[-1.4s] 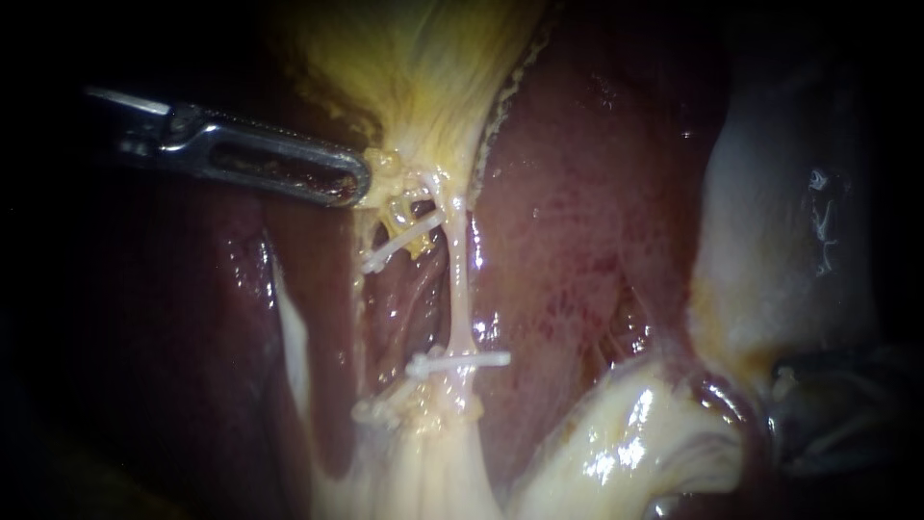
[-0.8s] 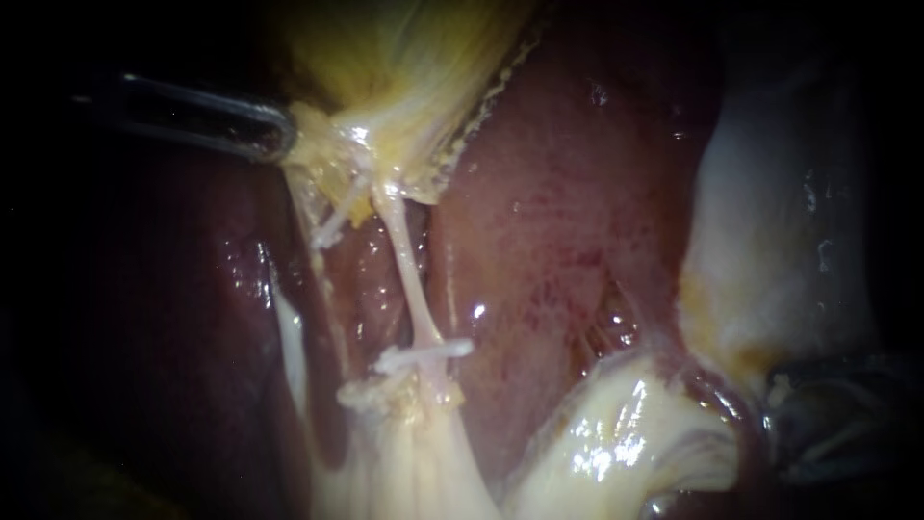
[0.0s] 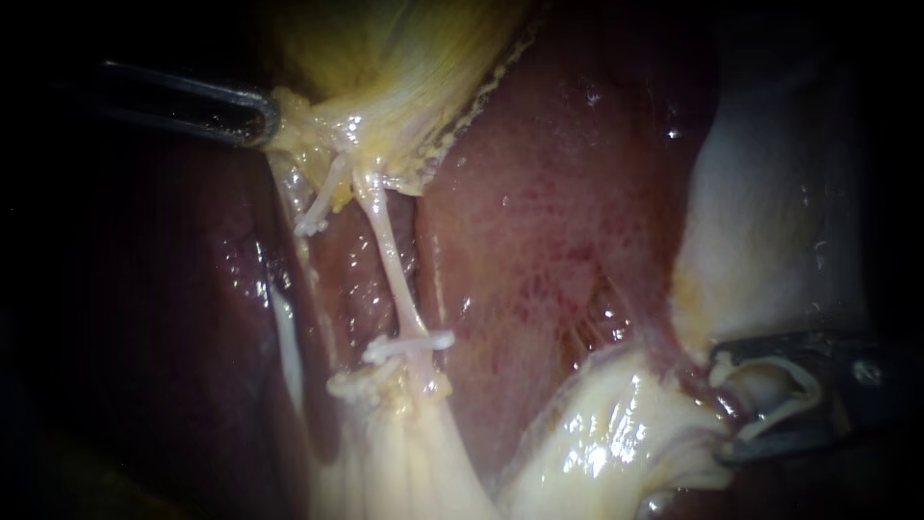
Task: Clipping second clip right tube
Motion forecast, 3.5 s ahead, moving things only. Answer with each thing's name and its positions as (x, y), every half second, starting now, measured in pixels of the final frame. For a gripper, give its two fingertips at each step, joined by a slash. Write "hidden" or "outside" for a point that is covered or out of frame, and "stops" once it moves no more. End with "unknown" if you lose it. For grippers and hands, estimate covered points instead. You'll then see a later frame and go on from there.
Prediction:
white surgical clip: (768, 393) (680, 361) (605, 321) (540, 298) (495, 294) (449, 311) (415, 324) (400, 333)
left gripper: (277, 114)/(271, 130) (279, 114)/(273, 130) (280, 114)/(274, 130) (282, 116)/(277, 131) (287, 116)/(281, 132) (291, 117)/(285, 132) stops
right gripper: (716, 351)/(720, 454) (630, 321)/(624, 425) (560, 282)/(546, 376) (499, 268)/(474, 348) (456, 267)/(430, 338) (407, 292)/(390, 357) (367, 315)/(360, 366) (343, 332)/(342, 359)

